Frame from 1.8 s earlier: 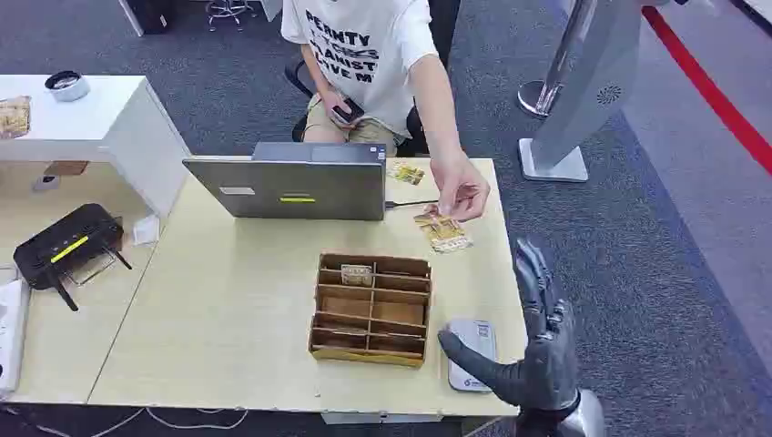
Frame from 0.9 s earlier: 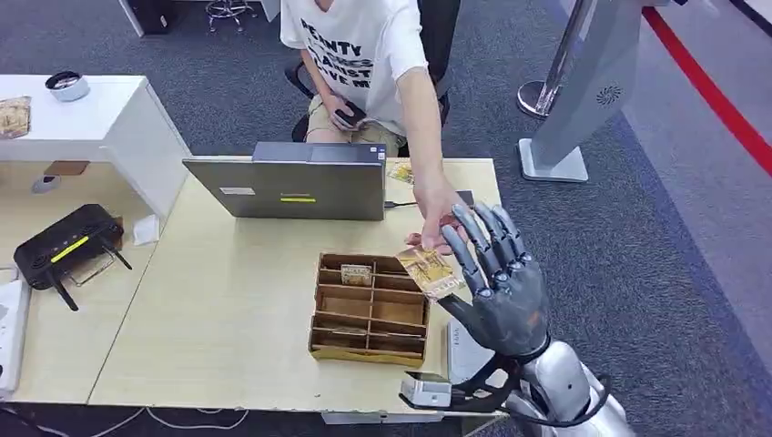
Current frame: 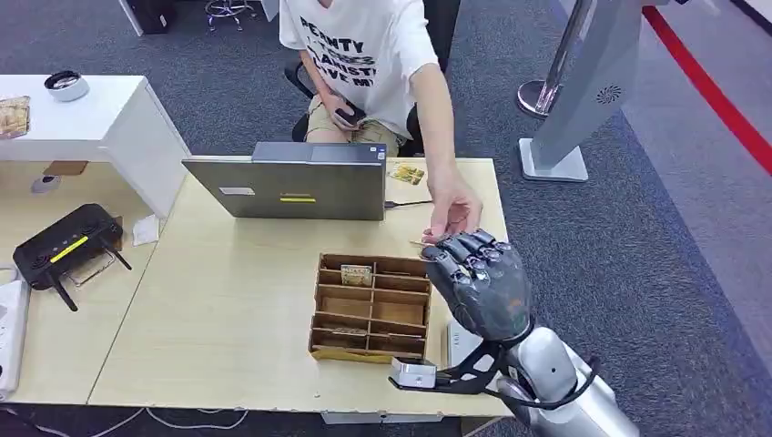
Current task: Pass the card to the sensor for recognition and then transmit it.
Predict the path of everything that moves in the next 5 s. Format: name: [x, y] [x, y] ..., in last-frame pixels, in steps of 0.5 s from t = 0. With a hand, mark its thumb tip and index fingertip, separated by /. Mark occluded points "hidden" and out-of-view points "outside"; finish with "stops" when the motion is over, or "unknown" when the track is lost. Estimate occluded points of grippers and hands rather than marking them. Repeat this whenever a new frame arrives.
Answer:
orange printed card: [439, 256] hidden hidden [431, 314] [461, 324] [491, 335] [521, 345] [502, 341] [482, 336] [474, 336] [475, 338]
yellow printed card: [407, 174] [408, 169] [408, 218] [409, 267] stops
robot hand: [429, 266]/[423, 251] [428, 266]/[423, 251] [435, 282]/[437, 266] [442, 298]/[450, 280] [470, 311]/[477, 294] [498, 323]/[505, 307] [526, 336]/[532, 321] [507, 332]/[510, 316] [488, 329]/[488, 311] [481, 328]/[479, 310] [481, 330]/[480, 312]
human hand on the right: [434, 237]/[448, 238] [402, 155]/[405, 171] [406, 205]/[405, 222] [410, 256]/[404, 273] [401, 210]/[397, 224] [392, 164]/[390, 175] [384, 118]/[382, 127] [360, 114]/[357, 123] [337, 109]/[332, 120] stops
human hand on the left: [353, 112]/[356, 128] [355, 111]/[358, 128] [357, 113]/[359, 129] [359, 116]/[361, 130] [361, 113]/[362, 129] [362, 111]/[363, 127] [363, 109]/[364, 126] [356, 105]/[355, 123] [349, 102]/[345, 121] stops

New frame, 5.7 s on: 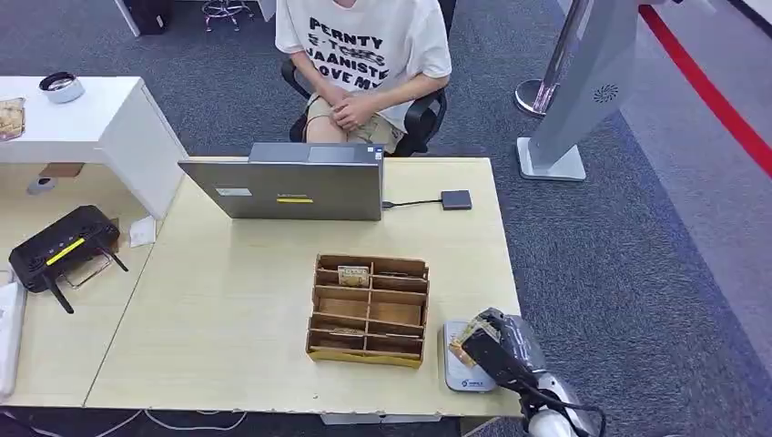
orange printed card: [475, 342] [477, 344] [478, 346] [479, 348] [479, 348] [479, 348] [479, 348] [479, 348] [479, 348] [482, 342] [495, 311]
robot hand: [482, 332]/[481, 315] [484, 335]/[484, 317] [486, 337]/[486, 320] [487, 339]/[487, 321] [487, 339]/[487, 321] [487, 339]/[487, 321] [487, 339]/[487, 321] [487, 339]/[487, 321] [487, 339]/[487, 322] [491, 334]/[488, 319] [501, 306]/[504, 292]
human hand on the right: [337, 106]/[332, 116] [341, 108]/[338, 118] [346, 110]/[344, 120] [348, 111]/[347, 122] [346, 110]/[346, 124] [343, 110]/[345, 125] [341, 111]/[344, 126] [338, 112]/[342, 128] [344, 107]/[346, 123] [344, 109]/[347, 127] [337, 108]/[338, 122]
human hand on the left: [351, 101]/[346, 122] [354, 102]/[352, 123] [357, 103]/[358, 124] [359, 104]/[362, 124] [359, 103]/[361, 124] [359, 103]/[360, 124] [359, 103]/[358, 124] [358, 103]/[356, 124] [359, 103]/[361, 124] [360, 104]/[361, 124] [355, 102]/[351, 123]

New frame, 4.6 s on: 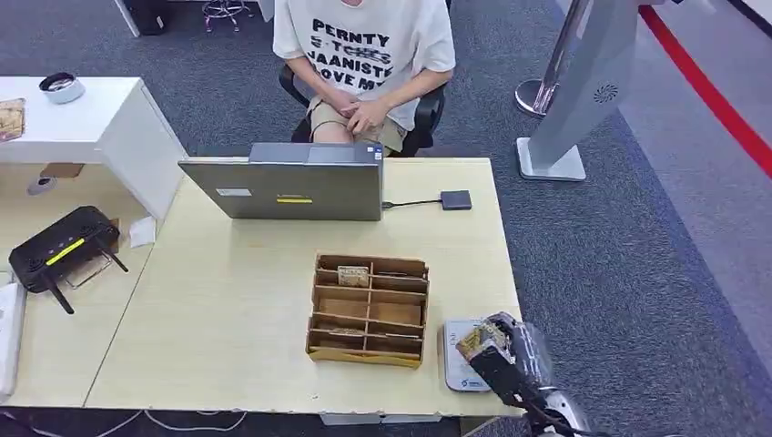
orange printed card: [482, 340] [498, 308] hidden hidden hidden hidden hidden [415, 174] stops
robot hand: [492, 333]/[489, 319] [504, 304]/[505, 291] [447, 275]/[443, 263] [378, 226]/[371, 214] [372, 177]/[359, 158] [372, 189]/[356, 155] [354, 264]/[346, 223] [346, 305]/[343, 267] [353, 295]/[350, 276] [357, 285]/[355, 265] [362, 284]/[356, 257]
human hand on the right: [344, 110]/[347, 128] [335, 108]/[335, 121] [344, 97]/[340, 101] [367, 112]/[369, 111] [391, 133]/[402, 137] [402, 122]/[411, 124] [409, 148]/[417, 152] [396, 148]/[403, 159] [354, 112]/[358, 136] [353, 99]/[358, 120] [353, 76]/[354, 93]
human hand on the left: [361, 104]/[361, 124] [354, 102]/[349, 122] [356, 103]/[356, 121] [361, 104]/[364, 122] [359, 101]/[357, 123] [362, 101]/[359, 122] [367, 101]/[367, 122] [367, 100]/[368, 121] [360, 98]/[358, 120] [363, 93]/[363, 114] [371, 85]/[375, 102]

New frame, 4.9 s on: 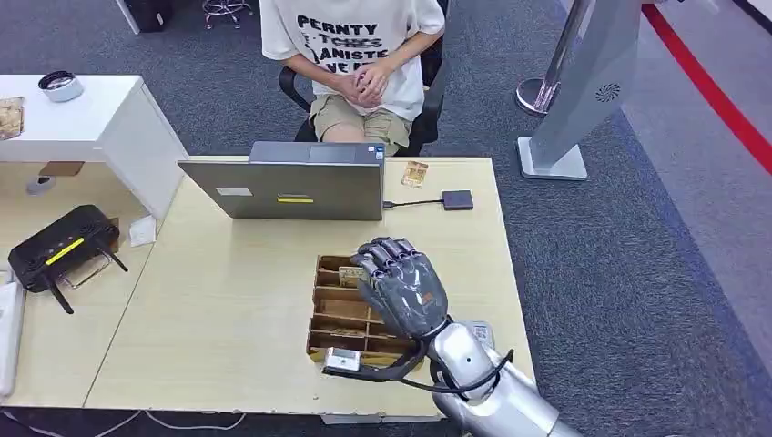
yellow printed card: hidden hidden [408, 273] [408, 273] [408, 273] [408, 273] [409, 272] [411, 271] [413, 273] [413, 272] [420, 250]
robot hand: [359, 284]/[353, 258] [370, 284]/[364, 254] [402, 298]/[401, 263] [408, 298]/[407, 267] [408, 293]/[406, 265] [403, 283]/[402, 258] [405, 281]/[404, 260] [407, 279]/[406, 263] [408, 278]/[410, 262] [405, 276]/[407, 262] [403, 250]/[403, 239]
human hand on the right: [356, 78]/[358, 95] [343, 65]/[338, 86] [346, 74]/[346, 93] [345, 79]/[343, 97] [343, 82]/[341, 99] [342, 82]/[341, 100] [341, 81]/[340, 99] [340, 79]/[339, 98] [339, 78]/[338, 98] [346, 82]/[345, 100] [351, 80]/[350, 99]
human hand on the left: [370, 86]/[375, 103] [373, 83]/[376, 99] [368, 85]/[369, 104] [365, 87]/[366, 107] [363, 89]/[363, 109] [362, 89]/[361, 111] [361, 89]/[360, 111] [360, 89]/[359, 111] [359, 89]/[358, 111] [364, 87]/[367, 106] [365, 86]/[370, 105]

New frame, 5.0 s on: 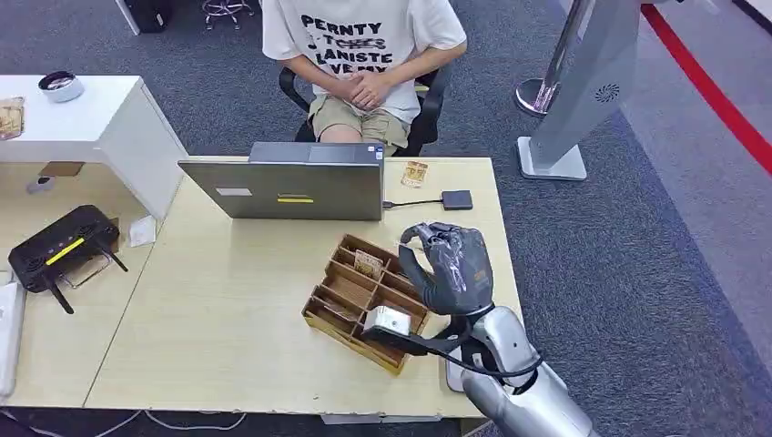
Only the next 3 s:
yellow printed card: [420, 250] [422, 246] [413, 224] [406, 182] [404, 134] hidden hidden
robot hand: [403, 250]/[403, 239] [416, 264]/[414, 244] [414, 254]/[408, 232] [406, 210]/[396, 189] [401, 155]/[390, 134] [399, 164]/[383, 104] [381, 192]/[391, 112]
human hand on the right: [351, 80]/[350, 99] [358, 93]/[355, 110] [363, 104]/[364, 119] [380, 110]/[390, 120] [407, 113]/[427, 116] [402, 104]/[416, 114] [416, 136]/[425, 146]

